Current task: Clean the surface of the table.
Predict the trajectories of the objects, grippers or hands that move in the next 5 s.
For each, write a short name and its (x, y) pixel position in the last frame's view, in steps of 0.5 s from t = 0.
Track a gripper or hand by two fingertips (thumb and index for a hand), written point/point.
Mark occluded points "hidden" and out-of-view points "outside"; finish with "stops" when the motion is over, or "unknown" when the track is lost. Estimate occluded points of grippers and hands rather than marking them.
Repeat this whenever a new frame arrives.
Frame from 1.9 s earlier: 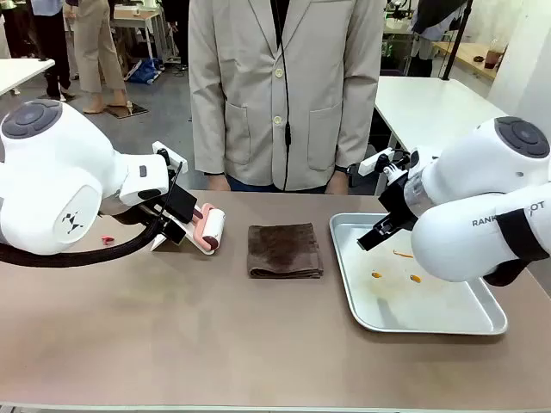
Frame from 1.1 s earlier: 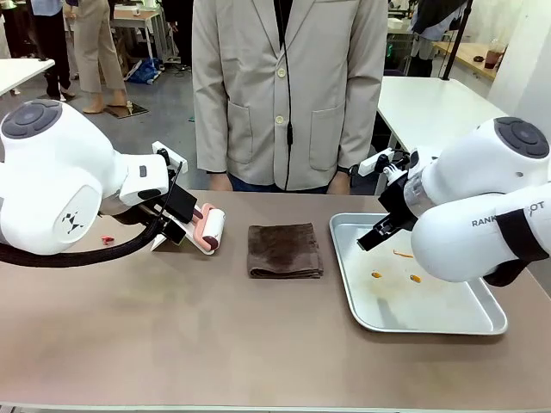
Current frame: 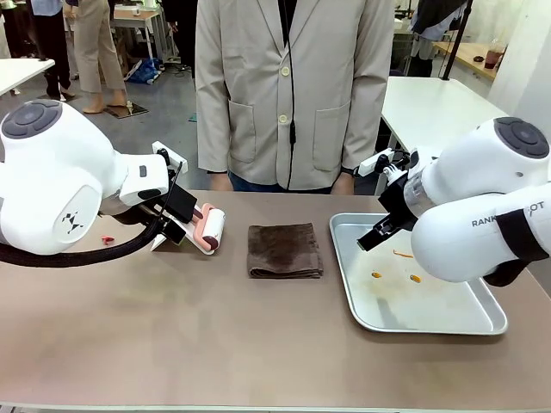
robot's left gripper: (179, 242)/(149, 223) (178, 256)/(149, 237) (118, 239)/(85, 234) (49, 157)/(41, 190) outside outside outside outside (34, 115)/(30, 155) (146, 137)/(121, 163) (176, 164)/(142, 179)
robot's right gripper: (388, 225)/(360, 244) (394, 237)/(367, 256) (420, 241)/(392, 242) (483, 221)/(490, 185) outside outside outside outside (482, 172)/(461, 142) (383, 194)/(347, 184) (344, 218)/(304, 214)

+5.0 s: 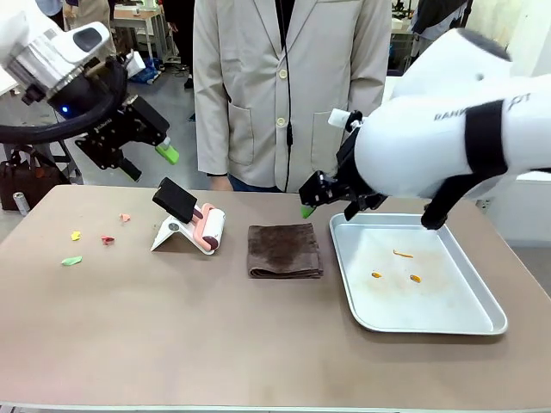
robot's left gripper: (176, 164)/(142, 179) (168, 181)/(132, 194) (175, 178)/(142, 196) (181, 180)/(150, 198) (178, 185)/(148, 203) (180, 185)/(149, 203) (182, 190)/(153, 210) (188, 186)/(162, 208) stops
robot's right gripper: (344, 218)/(304, 214) (338, 226)/(298, 220) (337, 228)/(296, 218) (338, 229)/(297, 218) (339, 230)/(299, 219) (339, 231)/(299, 220) (328, 238)/(289, 227) (323, 240)/(285, 232) (321, 242)/(285, 239) (319, 245)/(283, 244) (319, 246)/(284, 245)

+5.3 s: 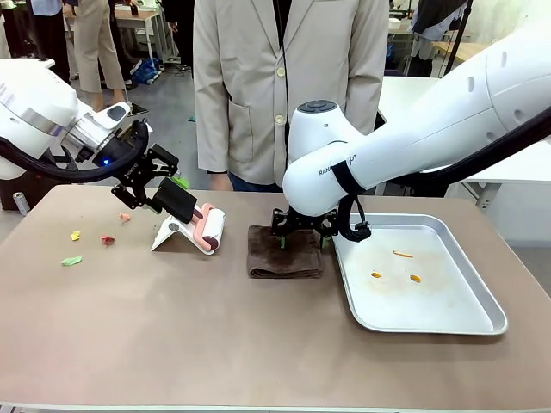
pink lint roller with black handle: (192, 215) (192, 215) (192, 215) (192, 215) (192, 215) (192, 213) (191, 209) (189, 200) (161, 194) (109, 195) (51, 184)
brown cloth: (284, 251) (284, 251) (284, 251) (284, 251) (287, 251) (288, 251) (287, 251) (277, 250) (275, 240) (310, 231) (402, 216)
hand on the left: (232, 200)/(226, 211) (234, 200)/(228, 211) (237, 199)/(231, 210) (240, 198)/(234, 209) (245, 196)/(238, 207) (242, 197)/(235, 208) (238, 197)/(232, 208) stops
robot's left gripper: (188, 189)/(163, 212) (188, 180)/(164, 203) (184, 184)/(162, 206) (179, 198)/(174, 203) (175, 201)/(175, 201) (177, 197)/(172, 202) (177, 193)/(172, 199) (172, 184)/(168, 190) (134, 173)/(132, 182) (76, 179)/(76, 190) (4, 168)/(7, 181)
robot's right gripper: (319, 247)/(284, 245) (319, 246)/(283, 245) (318, 246)/(282, 245) (309, 248)/(292, 247) (306, 247)/(291, 246) (299, 246)/(296, 246) (298, 246)/(295, 246) (286, 235)/(283, 234) (263, 220)/(261, 217) (318, 213)/(319, 209) (415, 195)/(416, 191)

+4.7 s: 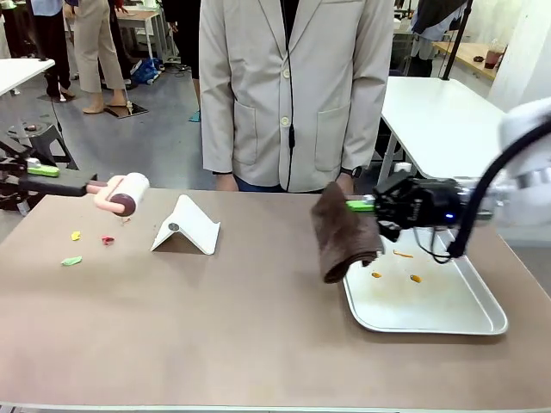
pink lint roller with black handle: (90, 190) (26, 181) (10, 213) (11, 213) (11, 213) (11, 213) (11, 213) (11, 213) (10, 214) (11, 219) (13, 227)
brown cloth: (345, 231) (440, 206) (492, 200) (491, 207) stops
hand on the left: (238, 200)/(232, 211) (237, 202)/(231, 213) (236, 203)/(230, 214) (235, 202)/(229, 213) (234, 201)/(228, 213) (246, 163)/(244, 172) (150, 166)/(124, 181) (158, 176)/(126, 189) stops
robot's left gripper: (54, 174)/(54, 186) outside outside outside outside outside outside outside outside outside outside
robot's right gripper: (354, 211)/(355, 207) (453, 185)/(454, 181) (500, 182)/(501, 178) (498, 188)/(500, 184) stops

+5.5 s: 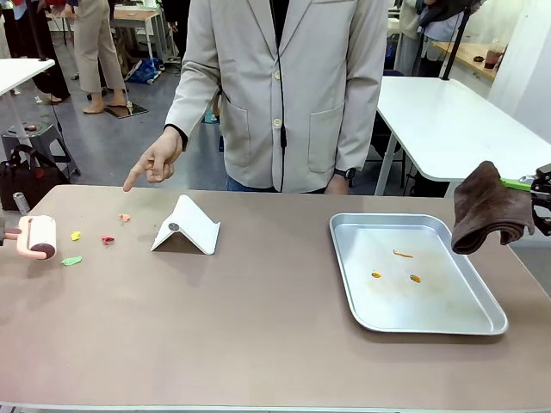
pink lint roller with black handle: (15, 236) (19, 244) (26, 242) (35, 239) (53, 234) (75, 228) (93, 224) (89, 213) (39, 199) (4, 197) (2, 204)
green paper scrap: (71, 261) (71, 261) (71, 261) hidden hidden (96, 239) hidden hidden hidden (14, 204) (7, 211)
yellow paper scrap: (76, 236) (76, 236) (76, 236) hidden hidden (100, 215) (121, 212) hidden hidden (19, 176) (12, 183)
hand on the left: (157, 176)/(125, 190) (158, 176)/(127, 192) (205, 164)/(199, 174) (214, 196)/(209, 207) (216, 205)/(210, 215) (218, 205)/(212, 215) (225, 203)/(219, 214) (235, 202)/(229, 214) (239, 202)/(233, 213) stops
hand on the right: (325, 201)/(329, 213) (323, 200)/(326, 212) (319, 200)/(323, 212) (322, 200)/(326, 212) (324, 202)/(327, 214) (322, 203)/(325, 214) (321, 203)/(324, 214) (332, 204)/(336, 215) (336, 204)/(340, 216) stops
robot's left gripper: outside outside outside (7, 230)/(4, 239) (27, 224)/(23, 233) (48, 220)/(45, 228) (71, 215)/(68, 223) (67, 207)/(63, 215) outside outside outside

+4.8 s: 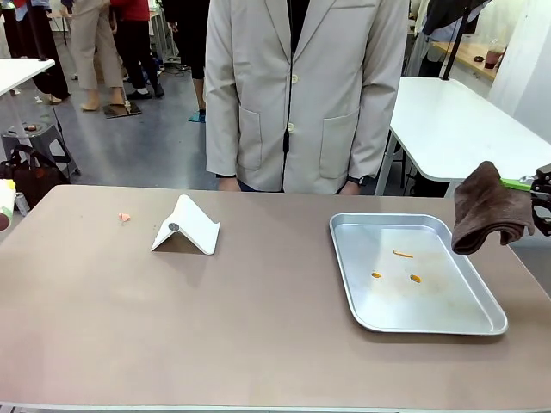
pink lint roller with black handle: (2, 205) (3, 202) (10, 198) (34, 189) (57, 197) (69, 202) (74, 203) (91, 202) (82, 189) (73, 176) (68, 169)
green paper scrap: (6, 212) (9, 209) (30, 208) (72, 206) (96, 217) (102, 223) hidden hidden hidden hidden (100, 182)
yellow paper scrap: (10, 184) (14, 181) (36, 180) (81, 180) (105, 194) (111, 200) hidden hidden hidden hidden (97, 158)
red paper scrap: hidden hidden hidden hidden hidden hidden (96, 203) (126, 206) hidden hidden hidden
robot's left gripper: outside outside outside outside (36, 184)/(33, 191) (47, 189)/(44, 195) (55, 190)/(51, 196) (74, 189)/(70, 195) (97, 188)/(92, 195) (79, 175)/(75, 182) (1, 160)/(1, 169)

